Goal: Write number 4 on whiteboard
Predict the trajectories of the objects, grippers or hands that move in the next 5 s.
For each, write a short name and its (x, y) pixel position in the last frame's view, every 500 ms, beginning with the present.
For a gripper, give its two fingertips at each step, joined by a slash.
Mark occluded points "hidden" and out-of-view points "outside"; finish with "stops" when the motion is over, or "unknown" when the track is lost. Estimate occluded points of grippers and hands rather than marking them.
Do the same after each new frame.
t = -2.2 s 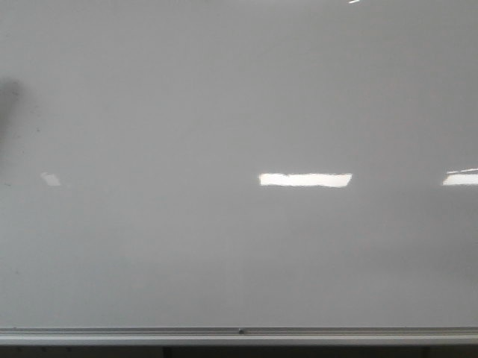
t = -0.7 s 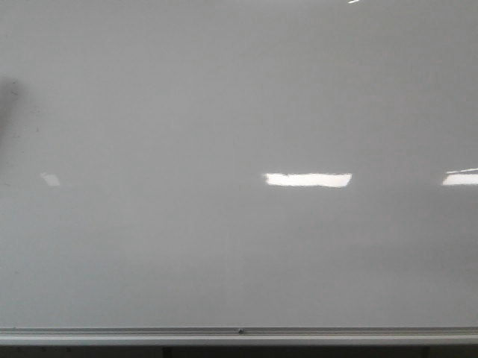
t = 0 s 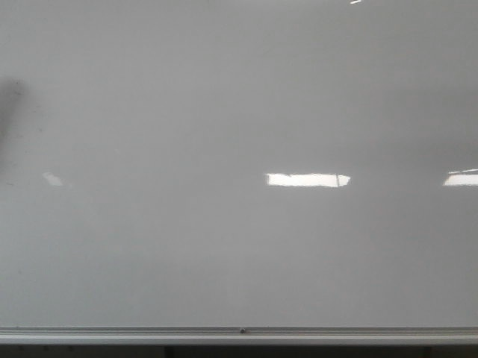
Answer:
whiteboard marker with taped end: hidden hidden hidden hidden hidden hidden hidden (126, 161) (139, 165) (143, 160) (147, 157)
robot's left gripper: outside outside outside outside outside outside outside (89, 217)/(85, 225) (70, 228)/(61, 235) (82, 223)/(73, 230) (84, 222)/(75, 229)
robot's right gripper: outside outside outside outside outside outside outside outside outside (330, 14)/(330, 63) (198, 94)/(223, 125)

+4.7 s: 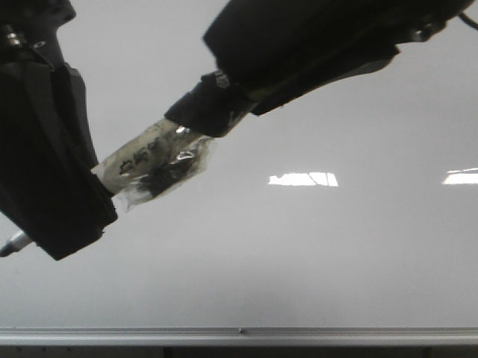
whiteboard marker with taped end: (146, 157) (148, 156) (154, 151) (277, 148) (392, 79) (448, 27) (420, 17) (411, 29) (382, 66) (420, 66) (429, 23)
robot's left gripper: (83, 222)/(74, 229) (86, 221)/(77, 228) (99, 215)/(89, 221) (146, 180)/(114, 209) (138, 187)/(129, 196) (134, 191)/(134, 191) stops
robot's right gripper: (251, 55)/(265, 93) (200, 109)/(218, 130) (205, 110)/(213, 124) (321, 120)/(325, 130) outside outside (433, 0)/(448, 4) (430, 10)/(445, 14) (386, 64)/(399, 67) (459, 49)/(473, 54) outside

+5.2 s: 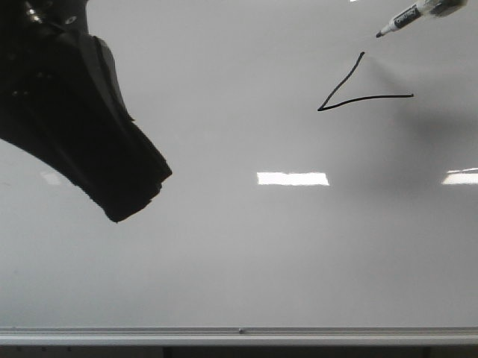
whiteboard marker with taped end: (433, 5) (426, 28) (431, 71) (411, 80) (362, 71) (262, 75) (233, 49) (213, 61) (91, 60) hidden hidden
robot's left gripper: (135, 190)/(135, 190) (135, 190)/(135, 190) (136, 190)/(136, 190) (135, 190)/(135, 190) (171, 149)/(170, 167) (203, 111)/(209, 134) (207, 122)/(208, 126) (203, 127)/(203, 130) (87, 116)/(93, 121) outside outside
robot's right gripper: outside (447, 6)/(461, 10) (451, 32)/(465, 36) (458, 102)/(473, 105) (396, 36)/(402, 44) (297, 32)/(303, 45) (278, 6)/(285, 23) (272, 0)/(283, 22) outside outside outside

